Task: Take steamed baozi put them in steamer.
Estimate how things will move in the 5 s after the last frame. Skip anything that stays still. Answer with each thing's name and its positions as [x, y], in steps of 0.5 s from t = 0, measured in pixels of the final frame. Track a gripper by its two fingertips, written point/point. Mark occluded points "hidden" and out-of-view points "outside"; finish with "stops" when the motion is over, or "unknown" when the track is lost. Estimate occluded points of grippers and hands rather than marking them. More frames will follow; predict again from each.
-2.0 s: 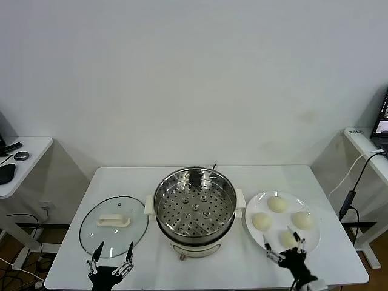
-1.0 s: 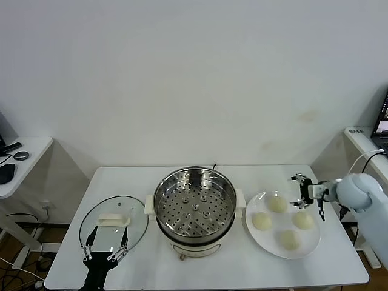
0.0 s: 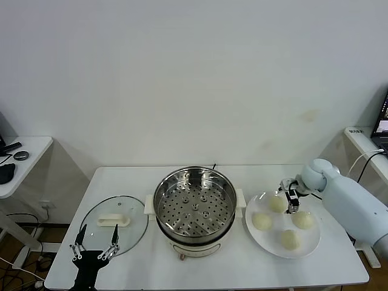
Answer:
white baozi: [278, 204] [272, 192] [267, 180] [261, 167] [226, 176] [197, 184] [197, 186] stops
robot's left gripper: [84, 224]/[115, 224] [82, 223]/[113, 223] [83, 221]/[113, 221] [81, 216]/[112, 216] [75, 213]/[106, 213] [72, 214]/[104, 213] [73, 214]/[105, 213] [73, 213]/[105, 212] [71, 211]/[103, 210] stops
robot's right gripper: [278, 194]/[284, 214] [276, 199]/[280, 212] [275, 191]/[279, 203] [244, 153]/[251, 166] [194, 173]/[208, 182] [190, 185]/[204, 189] [188, 186]/[205, 190] [185, 176]/[207, 186] [224, 161]/[239, 182] [267, 189]/[276, 212] [270, 207]/[277, 230]

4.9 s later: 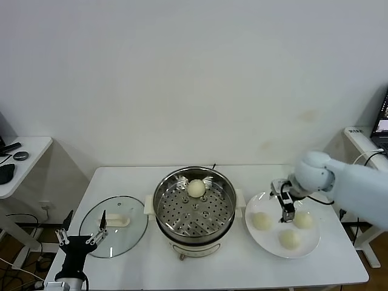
white baozi: [262, 221] [264, 217] [265, 212] [267, 207] [231, 196] [196, 184] [176, 200] [175, 201] [174, 203] stops
robot's right gripper: [271, 206]/[279, 228] [263, 211]/[270, 232] [260, 216]/[265, 230] [266, 193]/[269, 207] [230, 161]/[233, 176] [191, 184]/[195, 199] [176, 196]/[180, 210] [172, 193]/[177, 215] [210, 177]/[219, 200] [277, 196]/[289, 220] [294, 227]/[306, 252]

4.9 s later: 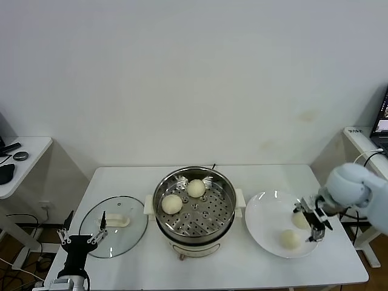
white baozi: [290, 239] [290, 239] [290, 239] [285, 220] [272, 201] [222, 189] [202, 210] [197, 224] stops
robot's left gripper: [72, 210]/[103, 210] [70, 211]/[101, 211] [70, 211]/[101, 211] [70, 209]/[101, 210] [66, 207]/[98, 207] [64, 208]/[96, 207] [57, 208]/[90, 207] [56, 209]/[89, 208] [58, 206]/[92, 205] [64, 203]/[96, 203] [68, 205]/[100, 205]
robot's right gripper: [295, 224]/[307, 248] [289, 228]/[300, 251] [288, 231]/[295, 250] [287, 227]/[293, 241] [267, 177]/[273, 190] [208, 182]/[220, 193] [191, 214]/[206, 219] [187, 228]/[206, 232] [189, 192]/[213, 204] [254, 166]/[266, 189] [301, 193]/[308, 216]

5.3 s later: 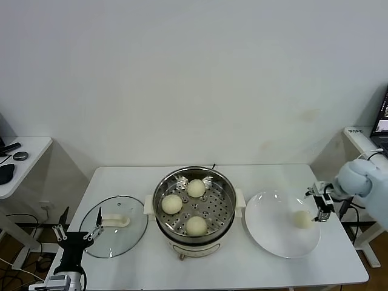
white baozi: [303, 220] [303, 220] [301, 217] [274, 192] [224, 178] [218, 195] [215, 202] stops
robot's left gripper: [67, 206]/[98, 206] [66, 206]/[98, 206] [65, 205]/[97, 205] [70, 202]/[101, 202] [70, 202]/[101, 202] [66, 202]/[98, 202] [65, 202]/[97, 201] [66, 202]/[97, 201] [71, 201]/[102, 201] [76, 201]/[107, 204] [85, 209]/[103, 223]
robot's right gripper: [305, 202]/[312, 224] [301, 212]/[307, 230] [300, 211]/[304, 224] [263, 166]/[266, 180] [222, 175]/[225, 190] [217, 194]/[220, 208] [214, 193]/[218, 214] [213, 178]/[215, 203] [213, 145]/[202, 169] [253, 153]/[229, 169] [314, 188]/[284, 192]

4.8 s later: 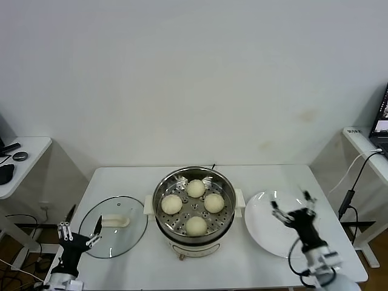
glass lid with cream handle: [114, 227] [114, 227] [114, 227] [114, 226] [113, 225] [106, 223] [93, 221] [89, 198] [142, 193] [181, 195] [193, 199]
robot's left gripper: [74, 204]/[101, 213] [97, 214]/[105, 229] [104, 208]/[108, 223] [110, 201]/[112, 215] [110, 200]/[112, 211] [111, 204]/[112, 208] [92, 198]/[93, 200] [78, 173]/[79, 175] [132, 166]/[134, 168] [179, 167]/[179, 169] [191, 171]/[191, 173]
robot's right gripper: [297, 181]/[269, 189] [325, 193]/[293, 196] [332, 197]/[300, 199] [333, 199]/[300, 200] [328, 199]/[294, 201] [320, 200]/[288, 202] [313, 206]/[284, 209] [299, 216]/[273, 221] [292, 220]/[267, 224] [290, 223]/[265, 226] [288, 223]/[263, 227]

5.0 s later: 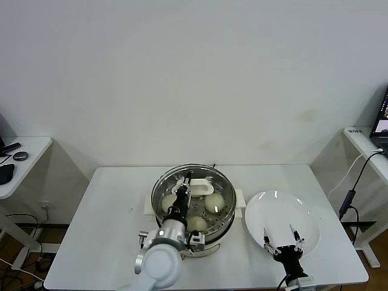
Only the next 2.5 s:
robot's left gripper: [191, 171]/[191, 173] [194, 175]/[194, 177] [195, 175]/[196, 180] [184, 175]/[193, 191] [133, 197]/[162, 210] [105, 237]/[133, 239]
robot's right gripper: [288, 223]/[263, 227] [286, 224]/[261, 228] [286, 225]/[261, 229] [288, 225]/[263, 229] [288, 226]/[263, 231] [282, 237]/[256, 243]

